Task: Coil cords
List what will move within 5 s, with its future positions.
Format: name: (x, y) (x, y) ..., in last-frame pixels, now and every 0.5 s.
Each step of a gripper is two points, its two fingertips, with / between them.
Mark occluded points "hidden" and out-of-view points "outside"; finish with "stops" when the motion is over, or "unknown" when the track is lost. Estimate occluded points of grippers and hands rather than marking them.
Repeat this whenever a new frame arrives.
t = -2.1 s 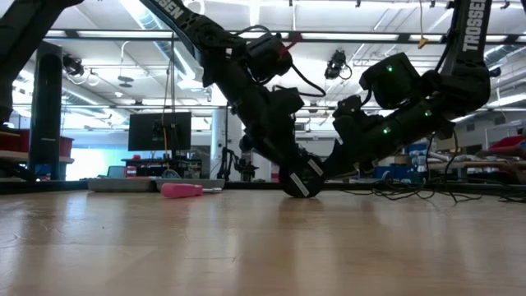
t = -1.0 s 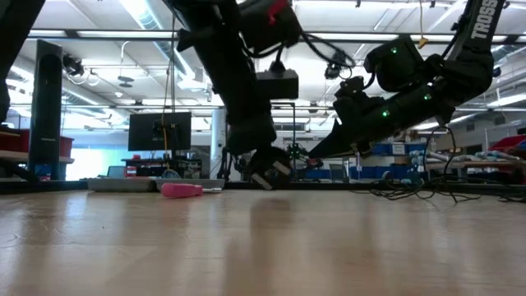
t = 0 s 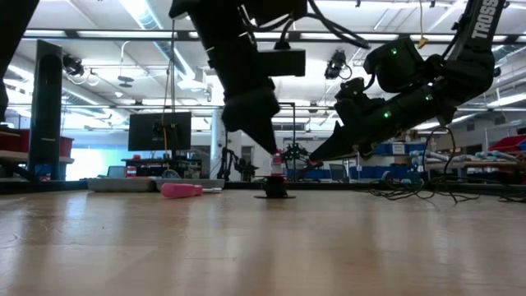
black cord spool: (275, 188) (275, 188) (275, 188) (275, 188) (275, 188) (275, 188) (270, 188) (265, 188) (271, 188) (305, 189) (338, 189)
thin black cord: (413, 186) (413, 186) (413, 186) (413, 186) (413, 186) (413, 186) (413, 186) (413, 186) (415, 186) (423, 186) (431, 187)
robot's left gripper: (271, 147)/(272, 155) (263, 145)/(265, 150) (259, 144)/(263, 144) (264, 127)/(272, 127) (271, 135)/(278, 128) (267, 166)/(273, 162) (266, 183)/(273, 182) (263, 185)/(269, 184) (262, 185)/(269, 184) (262, 186)/(269, 184) (259, 182)/(265, 181)
robot's right gripper: (310, 159)/(311, 160) (311, 161)/(312, 162) (311, 161)/(312, 162) (311, 160)/(312, 161) (306, 151)/(306, 152) (305, 150)/(305, 150) (303, 149)/(304, 149) (293, 155)/(292, 153) (300, 174)/(298, 170) (286, 181)/(287, 179) (327, 187)/(327, 187)

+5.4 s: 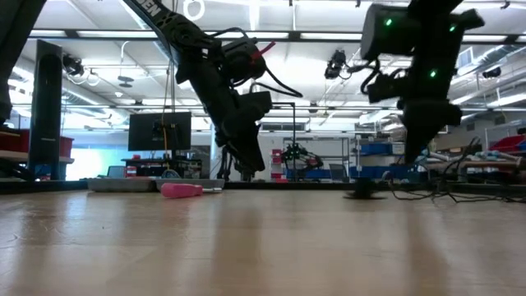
black cord spool: (365, 189) (327, 190) (322, 190) (322, 191) (315, 191) (287, 189) (273, 188) (265, 187) (266, 187) (271, 186) (276, 184)
thin black cord: (437, 187) (419, 186) (415, 185) (414, 185) (411, 184) (413, 186) (426, 190) (429, 191) (422, 191) (427, 191) (438, 191)
robot's left gripper: (257, 170)/(263, 170) (278, 153)/(285, 148) (293, 151)/(299, 144) (311, 147)/(316, 141) (306, 176)/(312, 176) (282, 178)/(289, 182) (259, 184)/(266, 188) (259, 184)/(266, 188) (261, 184)/(268, 187) (265, 182)/(272, 186) (264, 182)/(272, 185)
robot's right gripper: (408, 162)/(408, 162) (338, 132)/(338, 132) (354, 148)/(354, 148) (345, 143)/(345, 143) (328, 131)/(328, 131) (354, 146)/(354, 146) (464, 155)/(464, 155) (365, 139)/(365, 139) (323, 144)/(324, 146) (282, 185)/(287, 183) (317, 198)/(317, 198)

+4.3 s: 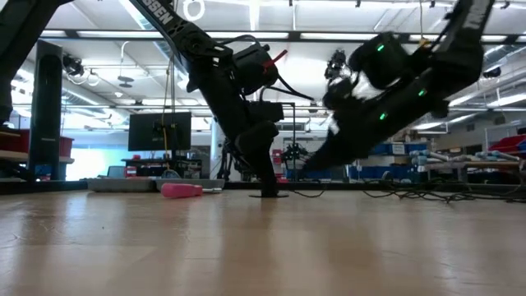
black cord spool: (269, 187) (274, 185) (279, 182) (273, 186) (269, 188) stops
thin black cord: (422, 192) (433, 191) (444, 191) (440, 191) (436, 192) (434, 192) (431, 192) stops
robot's left gripper: (264, 182)/(272, 186) (264, 183)/(272, 186) (264, 181)/(272, 185) (267, 182)/(275, 182) (266, 152)/(272, 148) (262, 136)/(266, 130) (217, 117)/(221, 107) (204, 128)/(207, 121) (197, 113)/(196, 101) (159, 100)/(150, 84) (140, 80)/(123, 60)
robot's right gripper: (305, 166)/(308, 167) (281, 202)/(282, 202) (387, 170)/(387, 170) (358, 168)/(357, 167) (342, 186)/(343, 185) (328, 177)/(330, 177) (321, 165)/(322, 168) (369, 152)/(369, 149) (379, 162)/(376, 157) (391, 113)/(389, 122) (411, 96)/(405, 112)

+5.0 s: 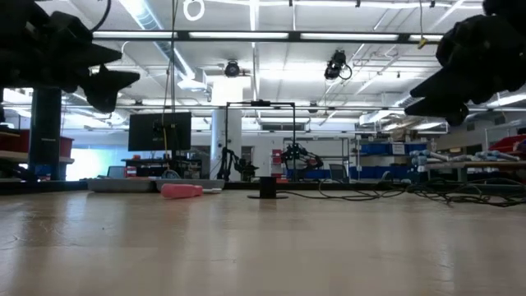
robot's left gripper: (140, 80)/(123, 60) (135, 73)/(114, 53) (134, 73)/(112, 53) (139, 77)/(121, 67) (140, 74)/(122, 64) (140, 69)/(123, 58) stops
robot's right gripper: (411, 96)/(405, 112) (431, 87)/(414, 102) (438, 80)/(419, 94) (434, 79)/(416, 92) (430, 141)/(422, 145) (424, 141)/(417, 145) stops

